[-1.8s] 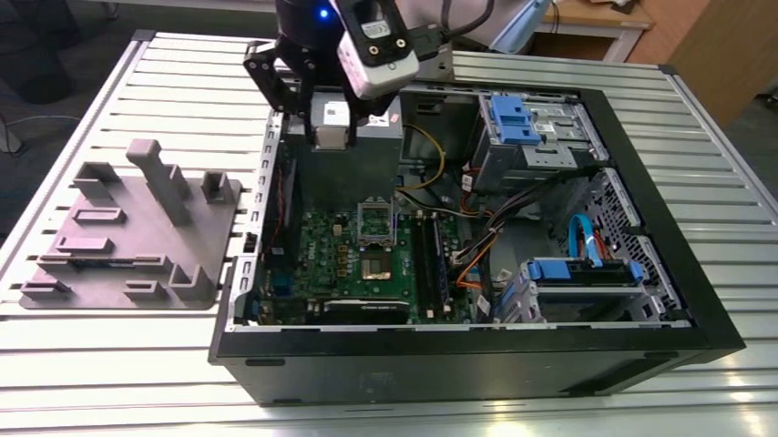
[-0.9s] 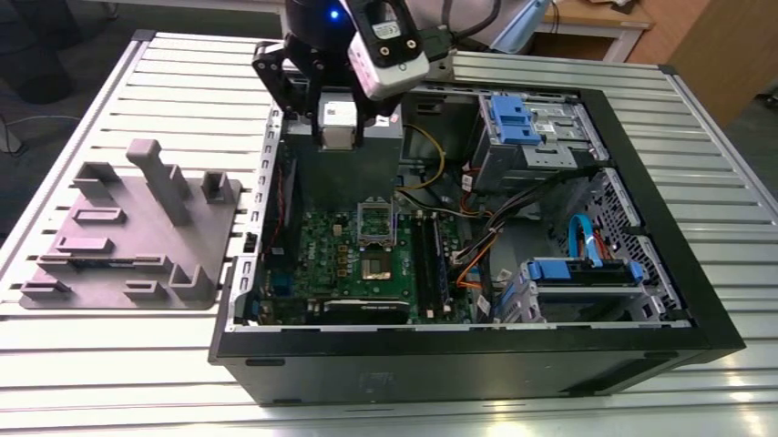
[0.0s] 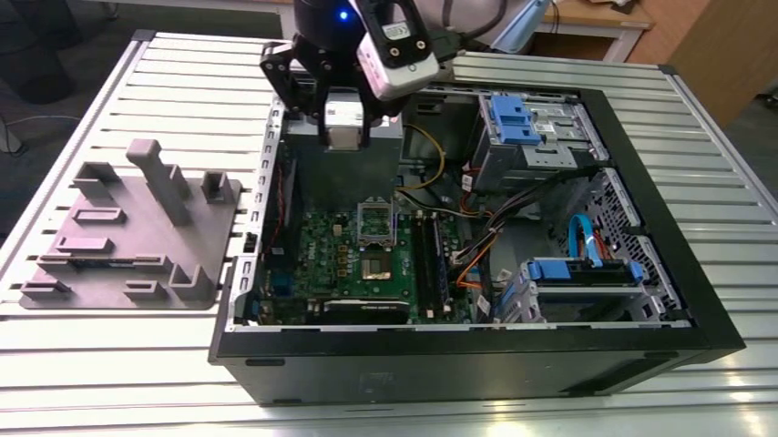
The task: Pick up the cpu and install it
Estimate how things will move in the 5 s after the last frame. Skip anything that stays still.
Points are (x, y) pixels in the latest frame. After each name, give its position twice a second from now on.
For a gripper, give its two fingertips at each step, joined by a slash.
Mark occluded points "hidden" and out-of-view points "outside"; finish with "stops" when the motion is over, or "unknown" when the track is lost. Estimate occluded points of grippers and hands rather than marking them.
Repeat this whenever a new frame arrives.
square silver CPU: (344, 138) (347, 138) (353, 139) (359, 140) (366, 140) (373, 140) (381, 141) (385, 142) (385, 146) (384, 157) (384, 167)
gripper: (364, 150)/(328, 149) (367, 150)/(331, 149) (371, 150)/(335, 149) (380, 150)/(344, 150) (390, 150)/(355, 150) (400, 151)/(364, 150) (404, 151)/(369, 150) (404, 151)/(369, 151) (404, 156)/(369, 156) (404, 168)/(369, 167) (404, 178)/(369, 178)

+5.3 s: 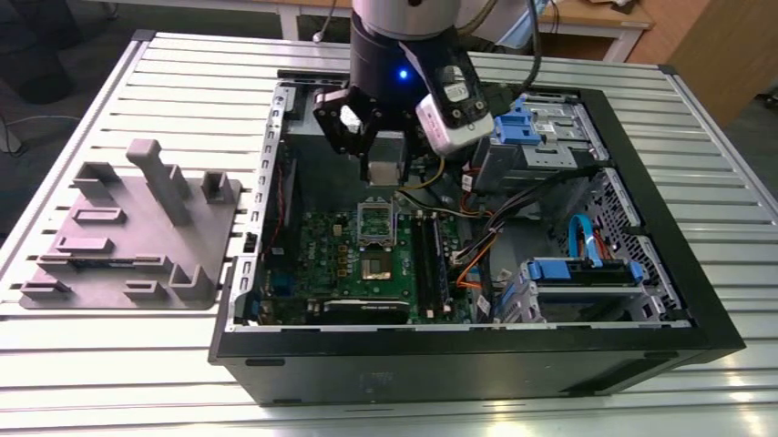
square silver CPU: (384, 174) (384, 179) (383, 185) (382, 191) (382, 196) (382, 196) (382, 199) (381, 203) (381, 208) (381, 215) (380, 220)
gripper: (404, 184)/(369, 184) (403, 195)/(369, 195) (403, 204)/(369, 204) (402, 205)/(369, 205) (402, 206)/(369, 206) (402, 207)/(369, 207) (402, 209)/(369, 209) (401, 213)/(368, 213) (401, 219)/(368, 219) (400, 225)/(368, 226) (400, 231)/(368, 232)

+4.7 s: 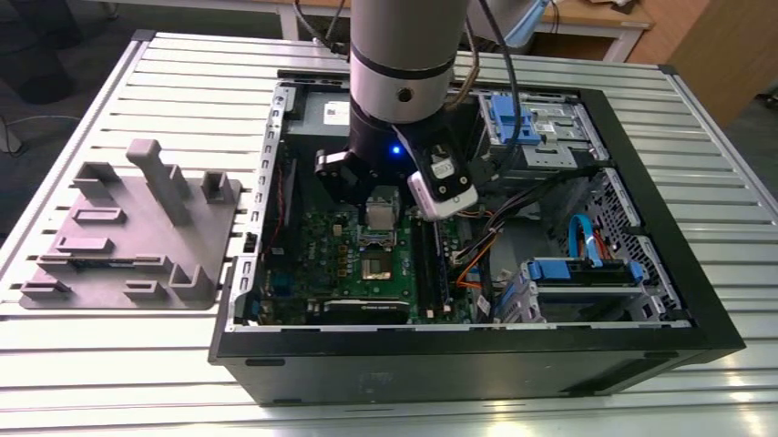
square silver CPU: (381, 217) (380, 223) (379, 227) (378, 231) (378, 235) (378, 236) (378, 238) (378, 242) (378, 245) stops
gripper: (400, 228)/(368, 228) (400, 233)/(368, 234) (399, 238)/(368, 238) (398, 241)/(368, 242) (398, 245)/(368, 245) (398, 246)/(368, 247) (398, 246)/(368, 247) (398, 251)/(368, 251) (398, 257)/(368, 257) stops

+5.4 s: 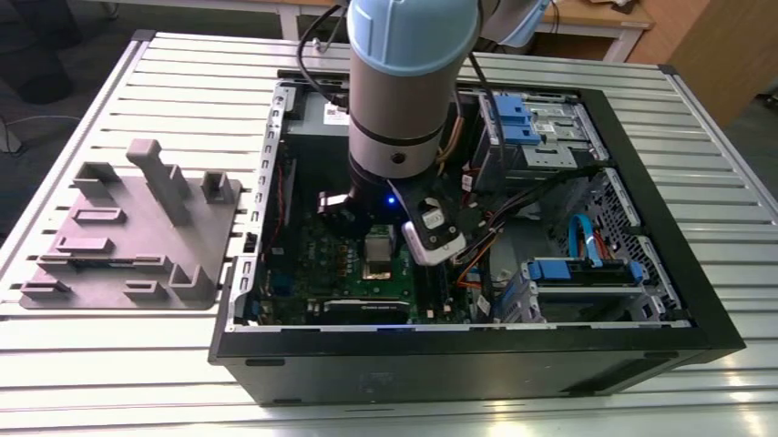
square silver CPU: (378, 249) (378, 255) (378, 259) stops
gripper: (398, 260)/(368, 261) (398, 265)/(368, 266) (397, 269)/(368, 269) (397, 272)/(368, 272) stops

